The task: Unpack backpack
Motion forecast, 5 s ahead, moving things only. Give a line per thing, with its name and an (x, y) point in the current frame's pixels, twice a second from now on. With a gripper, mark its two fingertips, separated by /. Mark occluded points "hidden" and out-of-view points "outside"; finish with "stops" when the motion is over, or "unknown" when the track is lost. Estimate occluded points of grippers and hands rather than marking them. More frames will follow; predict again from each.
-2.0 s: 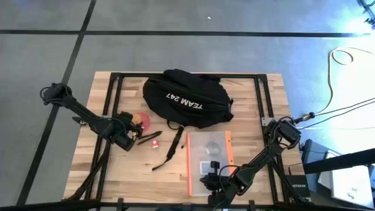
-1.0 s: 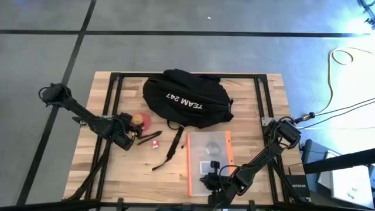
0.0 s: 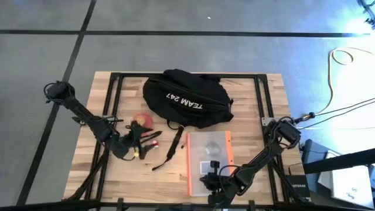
translucent pouch with orange trim: (211, 164) (211, 164) (211, 164) (209, 164) (209, 164) (210, 164) (211, 164) (209, 160) (207, 155) (204, 150) (203, 147)
blue and white card box: (209, 168) (209, 168) (209, 168) (207, 168) (206, 168) (207, 168) (209, 167) (207, 166) (205, 165) (203, 164) (198, 167)
coiled cable in clear bag: (213, 149) (213, 149) (213, 149) (212, 149) (211, 149) (212, 149) (213, 148) (209, 147) (204, 146) (199, 145) (198, 143)
purple packet: (223, 172) (223, 172) (223, 172) (221, 172) (220, 172) (221, 172) (223, 171) (222, 168) (220, 165) (218, 162) (217, 160)
left gripper: (153, 130)/(158, 145) (157, 131)/(159, 146) (161, 132)/(161, 147) stops
right gripper: (200, 179)/(205, 178) (213, 174)/(218, 168) (225, 168)/(231, 158) (227, 167)/(233, 156) (226, 165)/(231, 157) (226, 164)/(229, 157) (227, 162)/(229, 158) (225, 157)/(227, 155) (223, 153)/(225, 150) (221, 148)/(223, 145) (221, 146)/(222, 143)

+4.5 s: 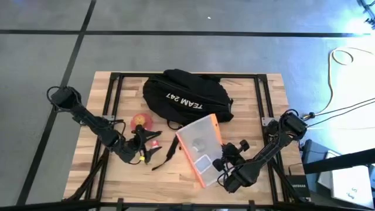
translucent pouch with orange trim: (204, 150) (203, 147) (203, 143) (202, 140) (210, 139) (212, 134) (212, 131) (213, 129) (212, 128) (220, 115) (230, 95)
blue and white card box: (203, 164) (198, 167) (193, 170) (189, 172) stops
coiled cable in clear bag: (199, 145) (198, 143) (197, 141) (196, 139) (200, 140) (197, 140) (195, 139) (193, 139) (188, 154) stops
purple packet: (218, 162) (217, 160) (216, 158) (215, 156) (221, 156) (220, 158) (213, 166) (206, 174) stops
left gripper: (162, 132)/(162, 147) (162, 132)/(162, 147) (162, 132)/(162, 147) (162, 132)/(162, 146) (162, 132)/(163, 145) (162, 132)/(164, 144) (162, 132)/(164, 144) (162, 132)/(165, 145) (168, 136)/(171, 149) (170, 138)/(174, 152) (171, 138)/(174, 152)
right gripper: (221, 148)/(223, 145) (221, 146)/(222, 143) (220, 144)/(222, 142) (219, 141)/(220, 139) (222, 140)/(224, 138) (220, 128)/(222, 126) (219, 128)/(221, 125) (217, 127)/(219, 124) (219, 125)/(221, 122) (230, 112)/(232, 109) (242, 84)/(244, 82)

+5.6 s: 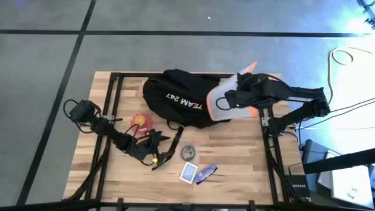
translucent pouch with orange trim: (233, 97) (232, 104) (235, 106) stops
right gripper: (237, 76)/(240, 74) (236, 81)/(238, 79) (236, 93)/(240, 84) (226, 96)/(232, 81) (201, 131)/(205, 117) (189, 153)/(191, 139) (186, 156)/(188, 142) (186, 156)/(187, 143) (185, 155)/(187, 145) (185, 153)/(186, 146) (185, 153)/(185, 148)

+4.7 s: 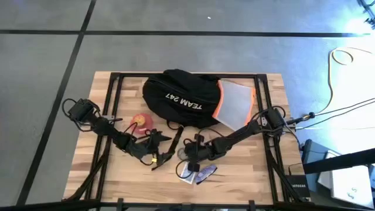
coiled cable in clear bag: (185, 154) (185, 155) (185, 155) (185, 155) (186, 154) (171, 150) (160, 133) (158, 123) (160, 127) stops
left gripper: (172, 138)/(175, 152) (172, 140)/(173, 155) (172, 140)/(173, 155) (172, 140)/(173, 155) (172, 141)/(173, 156) (161, 139)/(161, 157) (149, 138)/(149, 156) (149, 137)/(150, 154) stops
right gripper: (185, 153)/(186, 147) (185, 152)/(185, 149) (185, 152)/(185, 149) (185, 152)/(185, 149) (185, 152)/(185, 148) (173, 148)/(173, 145) (162, 128)/(162, 125) (158, 122)/(159, 119) (158, 128)/(159, 119) (175, 151)/(178, 139) (181, 166)/(180, 153)

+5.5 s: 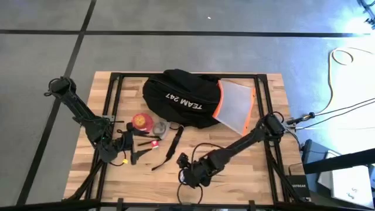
right gripper: (183, 178)/(178, 164) (186, 178)/(177, 165) (190, 179)/(177, 167) (191, 179)/(177, 168) (192, 178)/(177, 169) (192, 179)/(178, 171) (193, 181)/(178, 172) (193, 180)/(178, 172) (193, 179)/(178, 172) (196, 184)/(183, 177) (197, 184)/(184, 177)

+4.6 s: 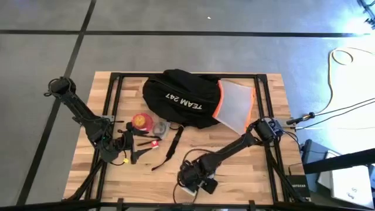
blue and white card box: (190, 185) hidden hidden hidden hidden (180, 180) (158, 174) (141, 162) (137, 142) stops
left gripper: (149, 133)/(152, 148) (149, 133)/(152, 148) (149, 133)/(152, 148) (149, 133)/(152, 148) (149, 133)/(152, 148) (148, 132)/(151, 148) (142, 132)/(144, 149) (135, 132)/(135, 150) (131, 130)/(132, 147) (133, 134)/(133, 146) (134, 137)/(134, 145)
right gripper: (197, 186)/(184, 178) (197, 184)/(183, 177) (196, 182)/(182, 175) (195, 183)/(181, 176) (195, 184)/(181, 177) (187, 181)/(174, 174) (165, 177)/(156, 167) (147, 167)/(145, 155) (140, 149)/(141, 136) stops

